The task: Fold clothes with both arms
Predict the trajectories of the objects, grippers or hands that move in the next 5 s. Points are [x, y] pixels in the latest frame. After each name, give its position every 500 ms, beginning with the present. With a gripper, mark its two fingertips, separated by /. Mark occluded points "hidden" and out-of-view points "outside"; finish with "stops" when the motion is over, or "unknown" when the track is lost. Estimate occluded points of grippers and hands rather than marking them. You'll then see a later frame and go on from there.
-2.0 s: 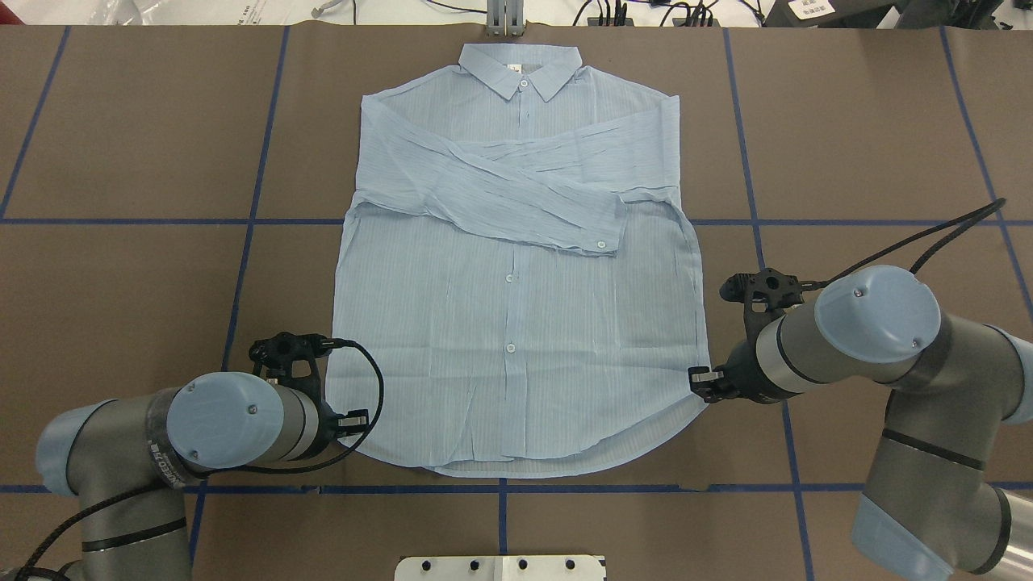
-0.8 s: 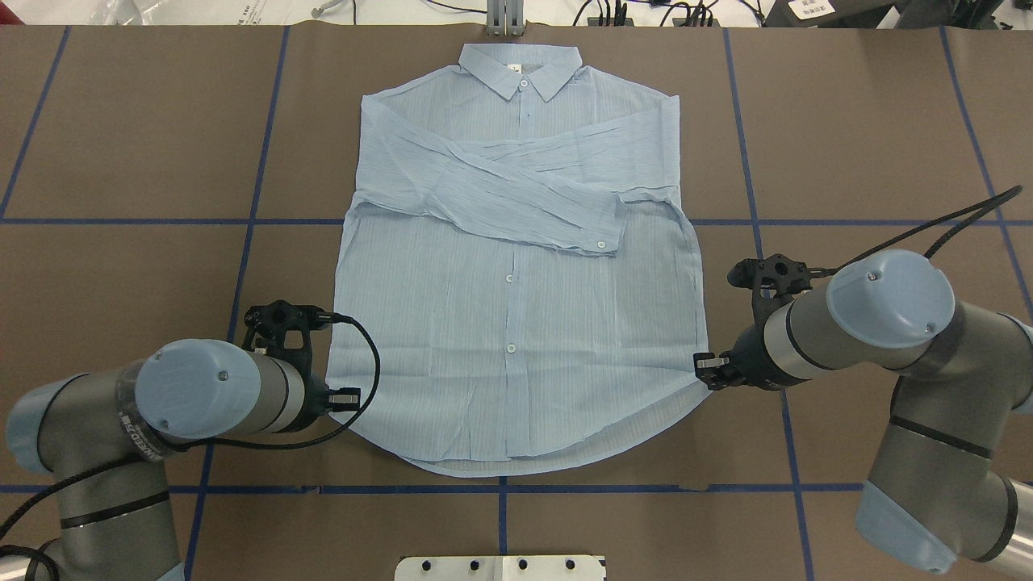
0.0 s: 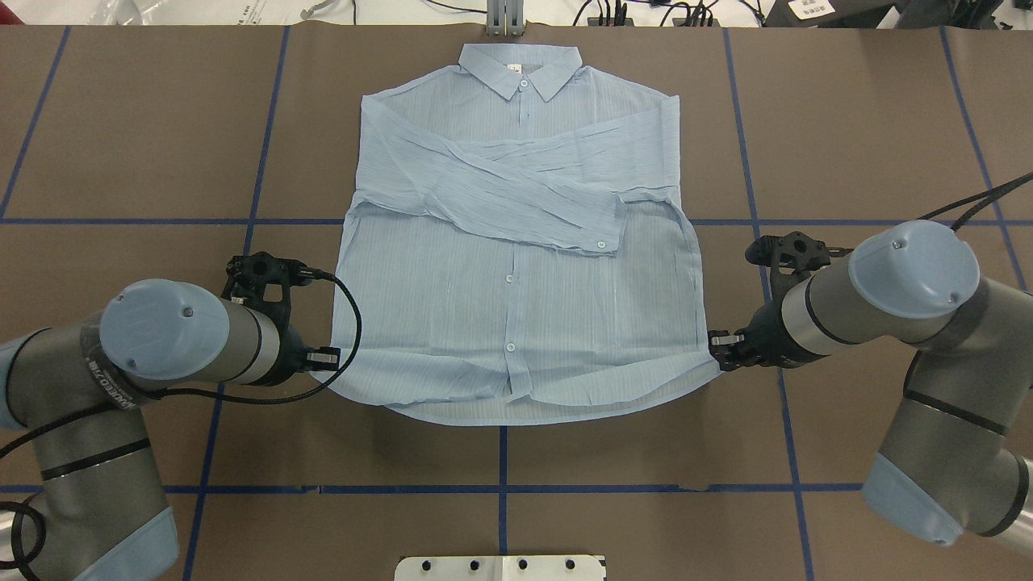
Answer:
light blue shirt: [520, 250] [520, 246] [520, 233] [520, 220] [520, 193] [518, 177] [515, 166] stops
robot's left gripper: [315, 361]/[315, 361] [319, 364]/[319, 364] [309, 366]/[309, 366] [302, 326]/[302, 326] [332, 225]/[332, 225] [333, 152]/[333, 152] [330, 119]/[330, 119] [335, 107]/[335, 107] [340, 105]/[340, 105] [338, 104]/[341, 103] [311, 98]/[350, 89]
robot's right gripper: [722, 364]/[723, 364] [728, 356]/[729, 356] [730, 350]/[730, 350] [736, 296]/[736, 296] [716, 201]/[716, 201] [692, 122]/[692, 122] [679, 83]/[679, 83] [695, 76]/[695, 76] [686, 72]/[686, 72] [675, 69]/[696, 76] [669, 68]/[723, 87]

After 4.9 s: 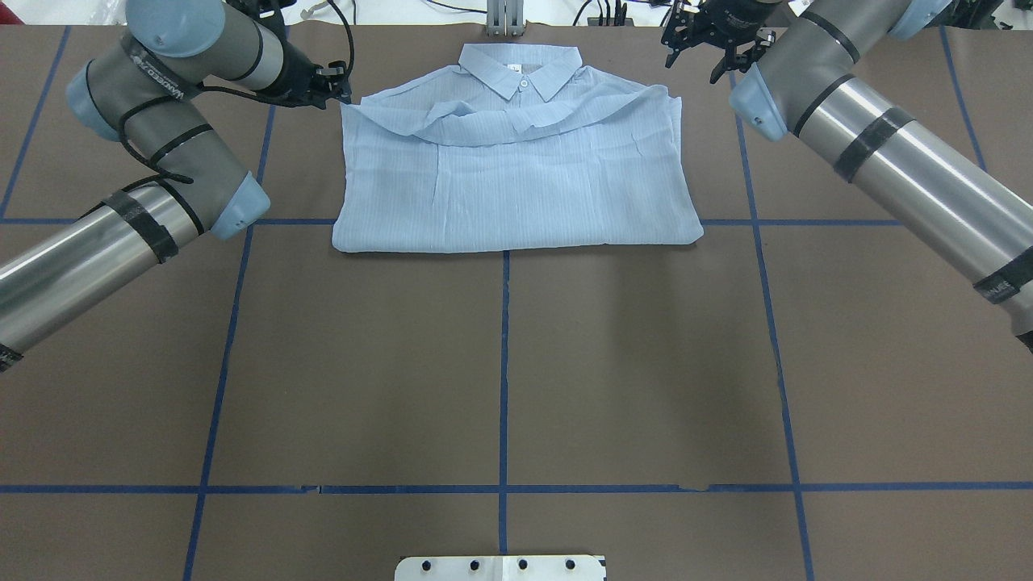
light blue shirt: [516, 161] [516, 161] [516, 161] [516, 161] [516, 161] [516, 161] [516, 162] [531, 174] [594, 237] [636, 301] [645, 347]
robot's right gripper: [668, 67]/[717, 83] [677, 138]/[730, 153] [667, 200]/[720, 211] [666, 214]/[715, 222] [672, 220]/[712, 225] [687, 224]/[694, 225] [687, 226]/[687, 226] [717, 260]/[718, 260] [787, 343]/[788, 343] [767, 508]/[767, 508] [726, 538]/[753, 527]

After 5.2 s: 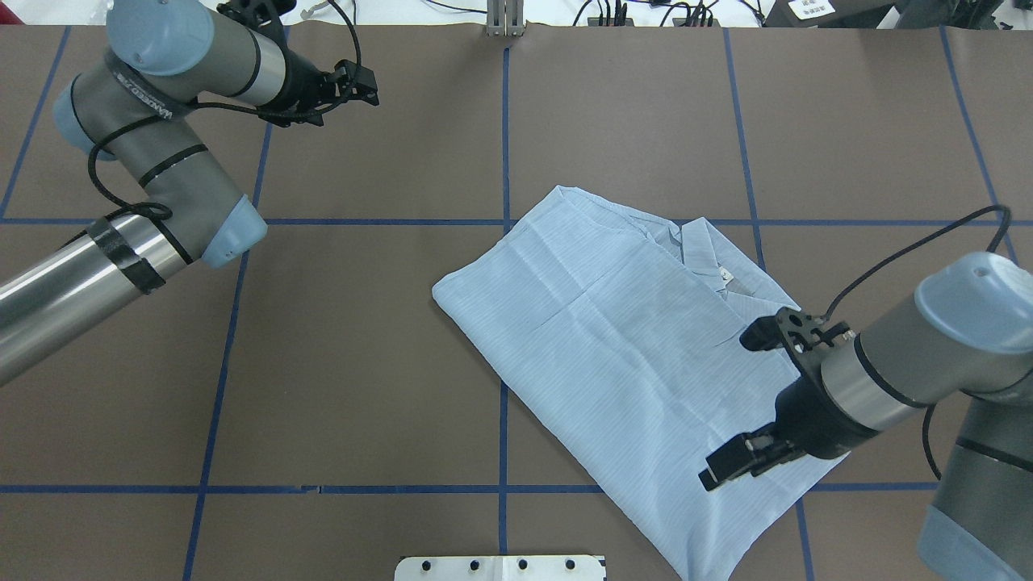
light blue shirt: [649, 365] [649, 365] [649, 365] [649, 365] [650, 365] [650, 365] [640, 358] [620, 346] [598, 328] [559, 267] [550, 252]
robot's left gripper: [328, 124]/[379, 106] [392, 206]/[441, 178] [417, 257]/[468, 230] [429, 290]/[480, 266] [433, 296]/[480, 275] [439, 295]/[476, 278] [459, 287]/[460, 287] [444, 254]/[444, 254] [446, 170]/[447, 169] [438, 85]/[438, 85] [457, 61]/[457, 61]
robot's right gripper: [705, 477]/[745, 465] [709, 322]/[764, 318] [719, 286]/[774, 285] [719, 284]/[775, 284] [721, 284]/[776, 284] [721, 283]/[777, 283] [724, 281]/[779, 281] [724, 279]/[780, 280] [726, 276]/[781, 278] [720, 266]/[776, 268] [719, 262]/[775, 264]

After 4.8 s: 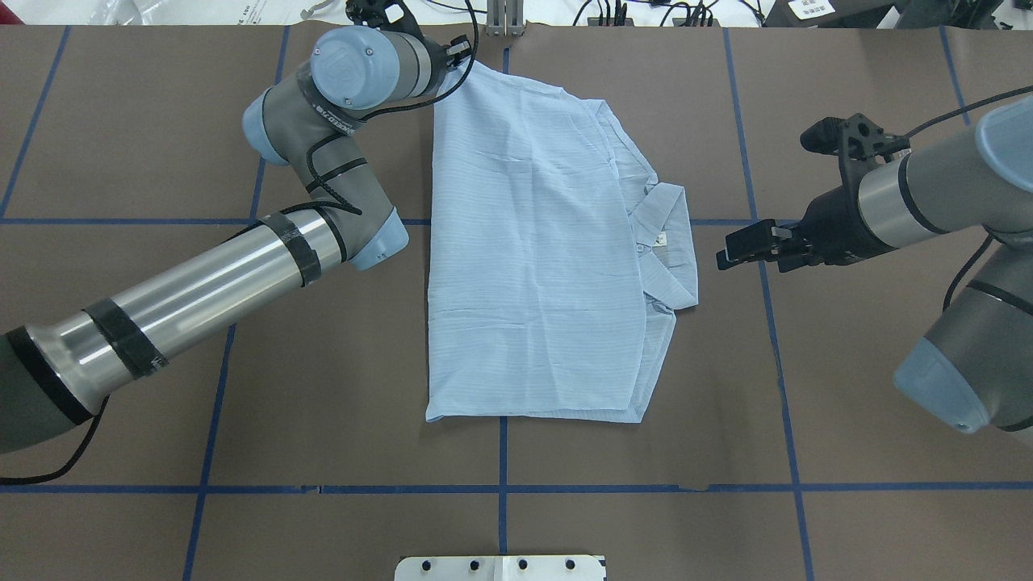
robot's left gripper: [451, 65]/[452, 65] [459, 59]/[464, 56] [438, 66]/[483, 42] [402, 121]/[452, 97] [369, 257]/[419, 228] [401, 379]/[447, 344] [420, 413]/[465, 377] [420, 415]/[462, 381] [425, 415]/[462, 386] [433, 415]/[463, 392] [440, 411]/[456, 399]

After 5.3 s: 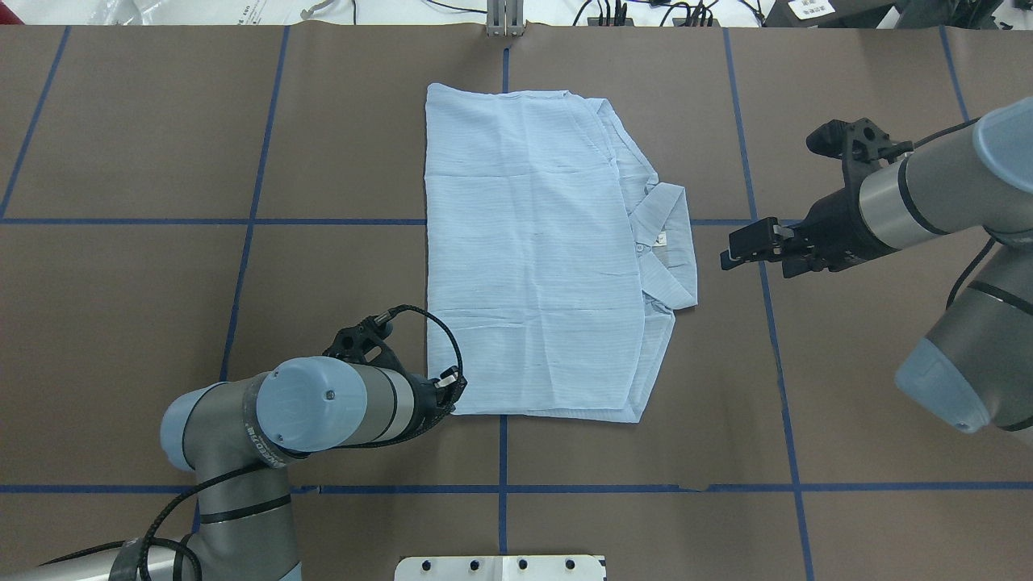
robot's right gripper: [723, 263]/[780, 270] [701, 285]/[760, 298] [617, 331]/[676, 352] [588, 352]/[647, 374] [593, 366]/[652, 387] [596, 378]/[653, 398] [599, 382]/[653, 400] [605, 386]/[647, 401] [611, 391]/[635, 399] [614, 388]/[629, 394] [618, 381]/[619, 381]

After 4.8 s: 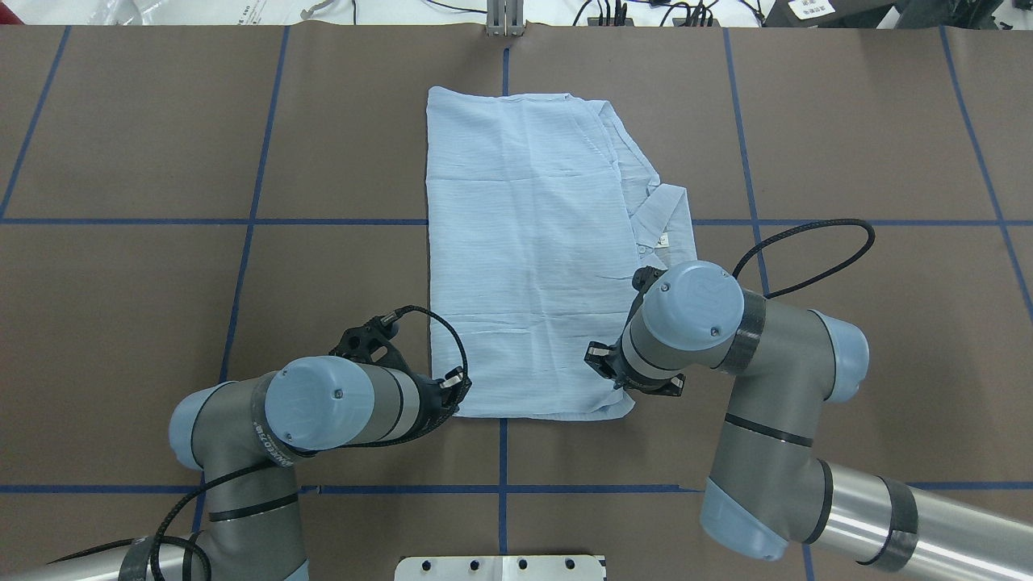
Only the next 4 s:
light blue shirt: [550, 258] [550, 259] [548, 267] [544, 315] [525, 378] [531, 347] [536, 312] [533, 298] [530, 293]
robot's left gripper: [453, 405]/[453, 405] [454, 405]/[454, 404] [451, 408]/[452, 408] [442, 468]/[443, 467] [416, 549]/[417, 548] [411, 461]/[412, 460] [415, 323]/[415, 323] [403, 255]/[404, 254] [392, 232]/[392, 232]
robot's right gripper: [620, 385]/[621, 385] [616, 381]/[617, 381] [606, 389]/[606, 389] [607, 421]/[608, 421] [614, 482]/[615, 483] [616, 396]/[617, 396] [602, 281]/[603, 281] [583, 227]/[584, 227] [569, 209]/[570, 210]

